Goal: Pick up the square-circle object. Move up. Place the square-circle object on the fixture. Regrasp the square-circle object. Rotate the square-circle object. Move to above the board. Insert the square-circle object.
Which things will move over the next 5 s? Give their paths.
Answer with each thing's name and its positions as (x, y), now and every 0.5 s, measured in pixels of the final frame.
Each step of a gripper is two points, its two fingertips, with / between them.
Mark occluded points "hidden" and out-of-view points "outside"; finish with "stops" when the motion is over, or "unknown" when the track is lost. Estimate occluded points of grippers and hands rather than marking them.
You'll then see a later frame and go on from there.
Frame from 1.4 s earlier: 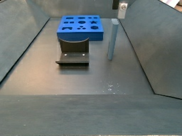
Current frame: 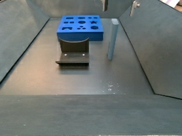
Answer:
gray-blue square-circle peg: (113, 39) (113, 39) (113, 39) (113, 39) (114, 36) (114, 25) (114, 13) (114, 3) (112, 2) hidden hidden
gripper: (106, 11)/(129, 15) (105, 12)/(130, 14) (105, 13)/(130, 14) (104, 27)/(126, 27) (109, 31)/(118, 31) (109, 15)/(120, 16) outside outside outside outside outside

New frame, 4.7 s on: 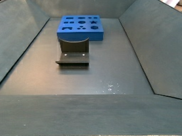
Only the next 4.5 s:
gray-blue square-circle peg: hidden hidden hidden hidden (96, 1) (96, 2) (95, 2) (94, 3) (93, 4) (93, 5)
gripper: outside outside outside outside outside outside outside outside outside outside/(93, 2)

